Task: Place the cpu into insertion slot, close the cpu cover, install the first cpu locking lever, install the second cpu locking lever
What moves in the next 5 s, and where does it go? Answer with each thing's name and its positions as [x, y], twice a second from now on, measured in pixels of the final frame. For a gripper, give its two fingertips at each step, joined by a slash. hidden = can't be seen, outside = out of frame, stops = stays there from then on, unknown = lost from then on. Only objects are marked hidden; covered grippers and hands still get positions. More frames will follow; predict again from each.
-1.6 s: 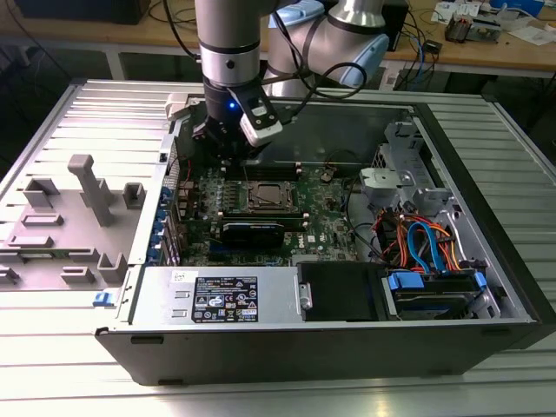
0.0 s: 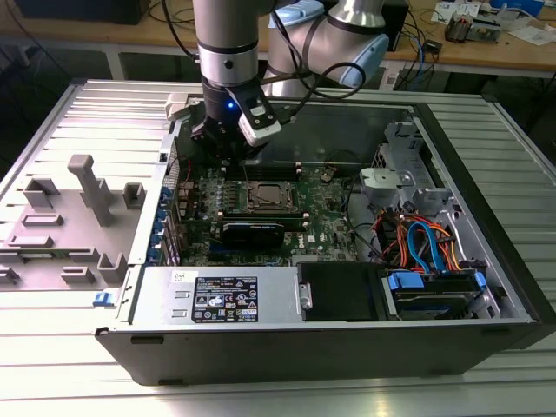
metal cpu locking lever: [245, 172] [245, 172] [245, 172] [245, 172] [245, 172] [245, 172] [247, 171] [251, 171] [258, 172] [264, 173] [264, 173]
gripper: [235, 175]/[235, 175] [235, 173]/[235, 173] [235, 171]/[235, 171] [235, 169]/[235, 169] [235, 165]/[235, 165] [235, 164]/[235, 164] [237, 164]/[237, 164] [243, 163]/[243, 163] [251, 164]/[250, 164] stops

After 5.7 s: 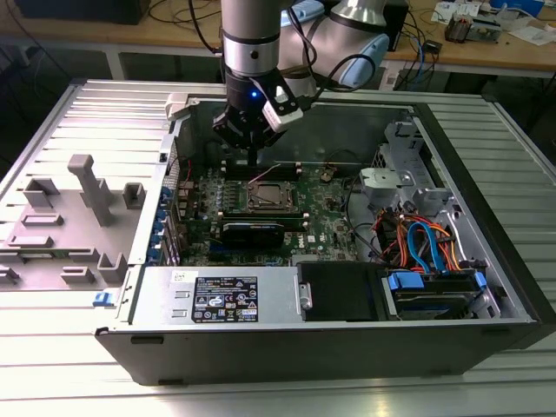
gripper: [252, 164]/[252, 164] [253, 164]/[252, 164] [263, 170]/[263, 170] [267, 170]/[266, 170] [270, 172]/[270, 172] [272, 173]/[272, 173] [275, 174]/[274, 174] [277, 175]/[276, 175] [278, 177]/[277, 177] stops

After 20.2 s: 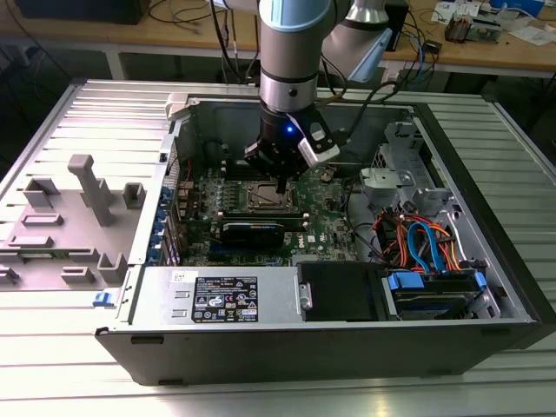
gripper: [281, 190]/[281, 190] [281, 194]/[281, 195] [282, 195]/[281, 195] [281, 195]/[281, 195] [279, 198]/[278, 198] [277, 199]/[277, 199] [277, 199]/[277, 199] [277, 199]/[277, 199] [277, 199]/[276, 199] [272, 202]/[272, 202] [270, 202]/[269, 202]

